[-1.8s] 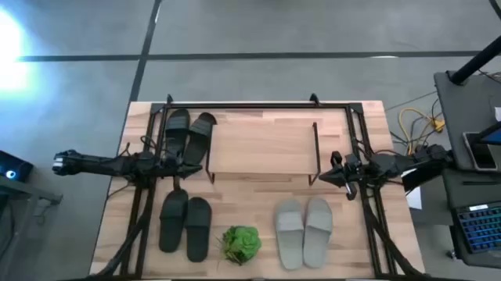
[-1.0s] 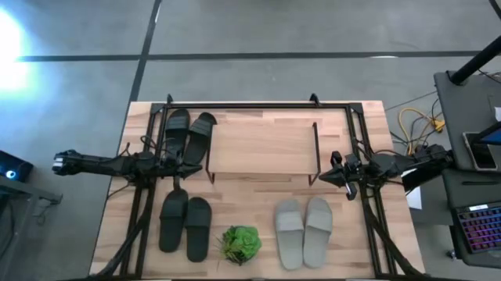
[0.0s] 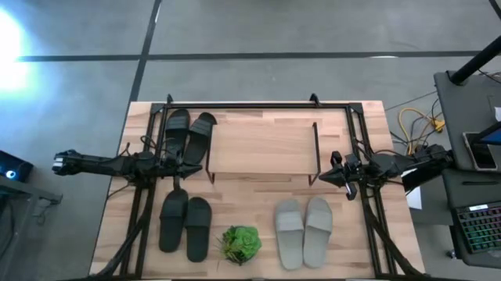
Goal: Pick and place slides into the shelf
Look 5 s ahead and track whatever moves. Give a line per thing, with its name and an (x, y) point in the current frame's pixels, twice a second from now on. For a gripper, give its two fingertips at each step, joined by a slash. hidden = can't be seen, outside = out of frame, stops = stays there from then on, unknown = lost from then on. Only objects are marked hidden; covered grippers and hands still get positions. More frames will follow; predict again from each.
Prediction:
robot's right gripper: (319, 178)/(319, 178) (319, 178)/(319, 178) (319, 178)/(319, 178) (323, 165)/(323, 165) (344, 141)/(344, 141) (321, 153)/(321, 153) (318, 191)/(318, 191) (332, 235)/(332, 235) (331, 247)/(333, 245) (324, 240)/(330, 231) (318, 228)/(321, 222)

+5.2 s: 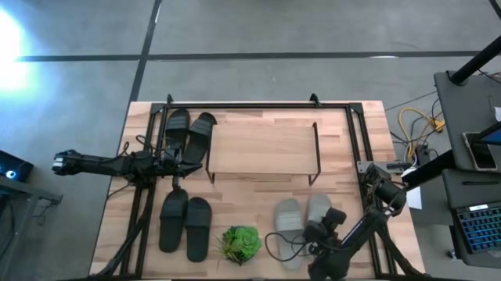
light gray slide sandal: (316, 228) (315, 222) (307, 221) (300, 215) (298, 187) (300, 182) stops
light gray slide sandal: (290, 233) (290, 233) (284, 237) (279, 239) (279, 234) stops
robot's right gripper: (320, 223)/(323, 217) (319, 214)/(319, 214) (308, 220)/(308, 220) (302, 203)/(302, 203) (301, 174)/(301, 174) (303, 174)/(304, 171) (308, 186)/(309, 181) (310, 210)/(314, 206) (296, 253)/(298, 251) (285, 242)/(285, 242) (293, 225)/(293, 225)

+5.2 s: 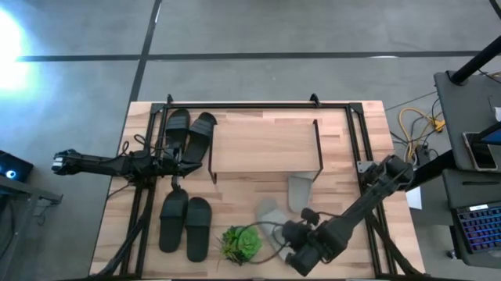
light gray slide sandal: (279, 232) (279, 232) (278, 231) (276, 225) (275, 212) (276, 195) (275, 194) (277, 195) (279, 197) (282, 199) (282, 194)
robot's right gripper: (289, 239)/(290, 236) (280, 234)/(281, 225) (278, 235)/(278, 226) (274, 218)/(274, 211) (274, 196)/(274, 195) (280, 181)/(280, 181) (279, 183)/(279, 183) (276, 179)/(276, 179) (287, 190)/(287, 190) (283, 185)/(284, 182) (284, 186)/(286, 180)

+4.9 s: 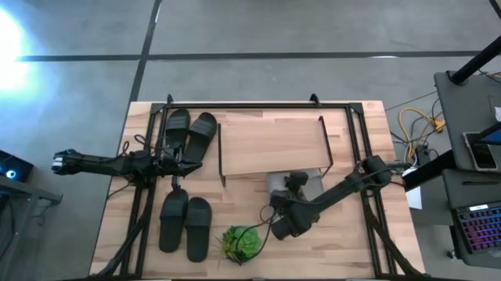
robot's right gripper: (283, 183)/(285, 178) (283, 192)/(285, 187) (285, 188)/(288, 183) (285, 193)/(287, 187) (292, 189)/(296, 181) (291, 202)/(296, 190) (292, 212)/(296, 208) (296, 235)/(296, 235) (290, 244)/(290, 244) (283, 235)/(283, 235) (288, 222)/(288, 222)

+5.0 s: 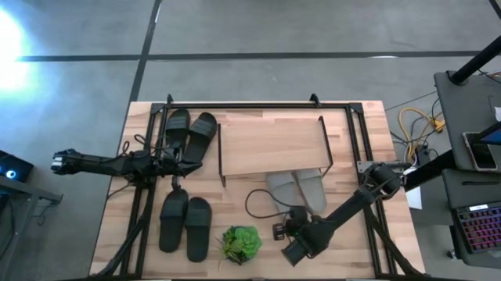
robot's left gripper: (203, 165)/(203, 165) (203, 165)/(203, 165) (203, 165)/(203, 165) (203, 165)/(203, 165) (204, 165)/(204, 165) (204, 165)/(204, 165) (204, 165)/(204, 165) (203, 165)/(203, 165) (196, 154)/(196, 154) (207, 190)/(207, 190) (239, 204)/(239, 204)
robot's right gripper: (288, 222)/(288, 222) (283, 222)/(283, 222) (276, 217)/(276, 217) (257, 193)/(258, 193) (256, 195)/(258, 194) (250, 195)/(251, 195) (257, 200)/(259, 199) (265, 198)/(267, 197) (261, 179)/(263, 179) (272, 160)/(274, 160) (289, 153)/(291, 153)

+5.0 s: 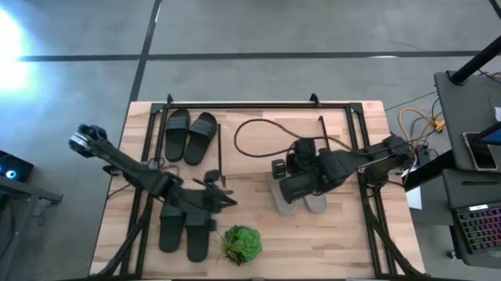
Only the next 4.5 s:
robot's left gripper: (239, 204)/(239, 204) (270, 194)/(270, 194) (272, 196)/(272, 196) (273, 187)/(273, 187) (279, 178)/(279, 178) (276, 183)/(276, 183) (272, 191)/(272, 191) (268, 200)/(268, 200) stops
robot's right gripper: (289, 153)/(291, 153) (310, 148)/(312, 148) (319, 149)/(320, 148) (320, 149)/(322, 148) (319, 150)/(321, 149) (320, 153)/(321, 152) (350, 204)/(351, 203) (349, 213)/(351, 212) (333, 207)/(334, 206) (331, 205)/(333, 204)

